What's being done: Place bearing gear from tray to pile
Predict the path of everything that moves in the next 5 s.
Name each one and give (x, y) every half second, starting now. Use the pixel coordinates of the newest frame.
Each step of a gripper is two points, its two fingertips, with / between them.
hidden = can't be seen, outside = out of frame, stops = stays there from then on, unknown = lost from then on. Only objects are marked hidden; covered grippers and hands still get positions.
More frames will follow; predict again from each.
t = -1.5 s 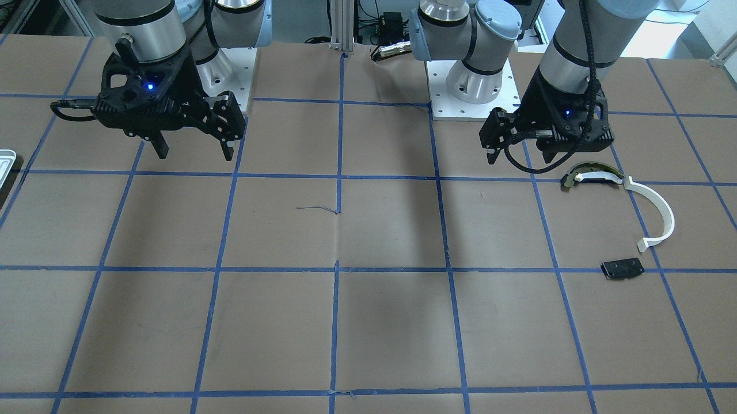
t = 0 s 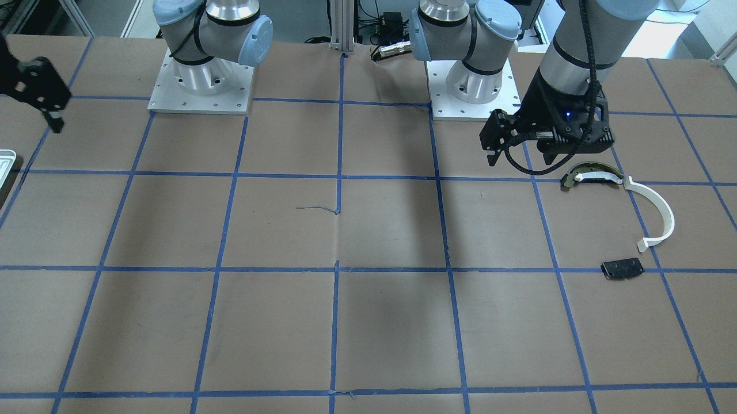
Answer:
robot's right gripper: (62, 130)/outside outside outside outside outside outside outside outside outside outside (46, 138)/(30, 141)

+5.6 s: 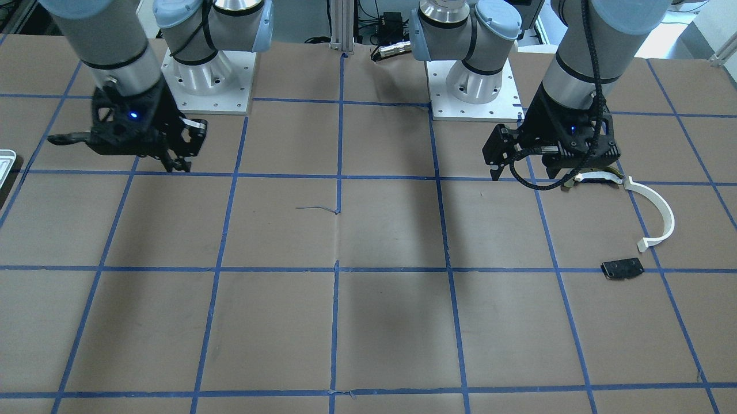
robot's left gripper: (546, 176)/(495, 178) (547, 181)/(495, 182) (546, 181)/(495, 183) (546, 181)/(496, 182) (528, 193)/(480, 193) (464, 218)/(419, 215) (403, 241)/(360, 235) (375, 243)/(335, 237) (373, 246)/(334, 241) (369, 247)/(338, 243) (358, 247)/(348, 246)
robot's right gripper: (190, 170)/(176, 170) (311, 220)/(299, 220) (336, 232)/(325, 232) (338, 234)/(319, 234) (312, 219)/(269, 221) (192, 167)/(142, 172) (103, 145)/(50, 156) (22, 135)/outside outside outside outside

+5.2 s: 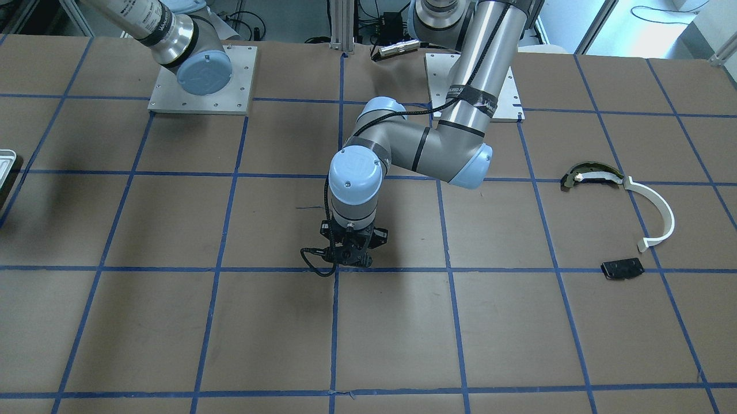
robot's left gripper: (359, 248)/(349, 247) (400, 253)/(389, 252) (510, 252)/(498, 251) (598, 238)/(587, 235) (634, 223)/(624, 220) (627, 230)/(618, 228) (625, 230)/(616, 228) (624, 228)/(615, 226) (625, 226)/(610, 223) (636, 226)/(603, 218) (606, 251)/(568, 243)
robot's right gripper: outside outside outside outside (5, 127)/outside (86, 128)/(73, 133) (166, 148)/(153, 150) (263, 199)/(251, 199) (337, 237)/(326, 236) (343, 242)/(328, 240) (332, 231)/(288, 226)

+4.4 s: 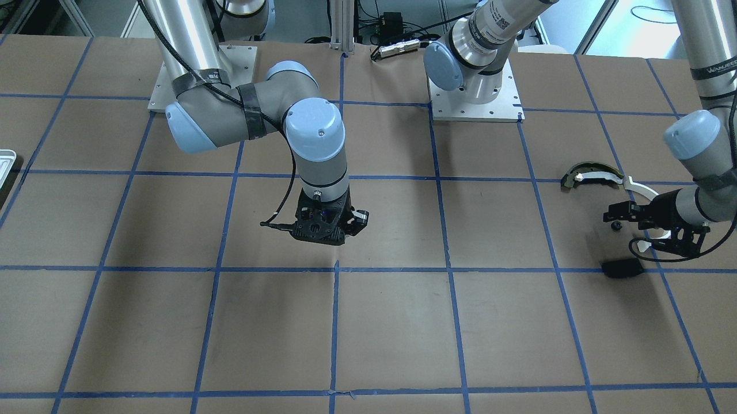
robot's left gripper: (632, 225)/(605, 219) (621, 243)/(584, 236) (543, 257)/(500, 250) (443, 254)/(400, 251) (382, 252)/(340, 249) (362, 253)/(322, 250) (360, 255)/(321, 252) (355, 258)/(325, 256) (345, 259)/(334, 258) (375, 268)/(364, 267) (491, 268)/(480, 267)
robot's right gripper: (342, 241)/(331, 239) (342, 239)/(305, 234) (254, 188)/(205, 179) (209, 135)/(154, 125) (212, 143)/(153, 136) (216, 152)/(157, 148) (213, 159)/(155, 154) (213, 172)/(155, 168) (213, 188)/(154, 184) stops

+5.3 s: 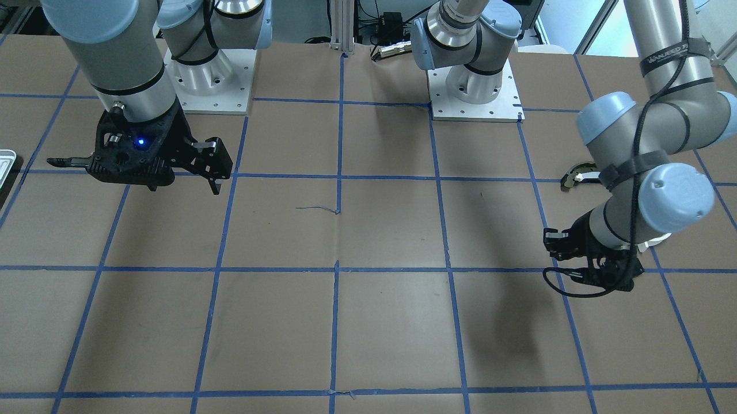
robot's left gripper: (562, 255)/(550, 253) (622, 231)/(611, 229) (620, 233)/(610, 231) (614, 229)/(605, 227) (613, 223)/(604, 221) (611, 219)/(602, 217) (610, 217)/(599, 215) (622, 216)/(594, 210) (632, 229)/(593, 219) (596, 213)/(545, 206) (559, 178)/(504, 169)

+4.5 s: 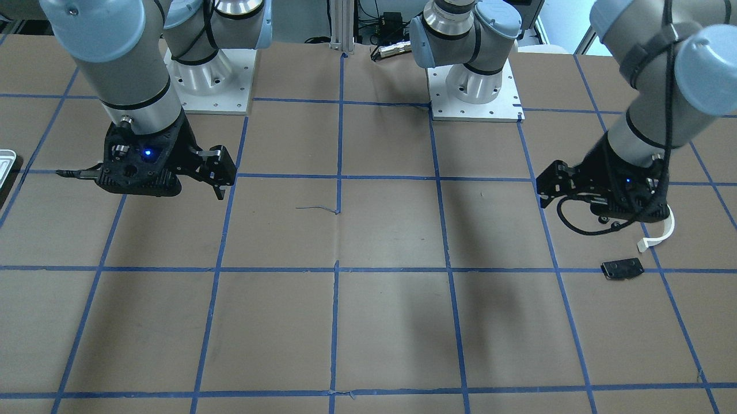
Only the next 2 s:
robot's left gripper: (595, 212)/(544, 205) (558, 177)/(504, 169) (529, 169)/(477, 164) stops

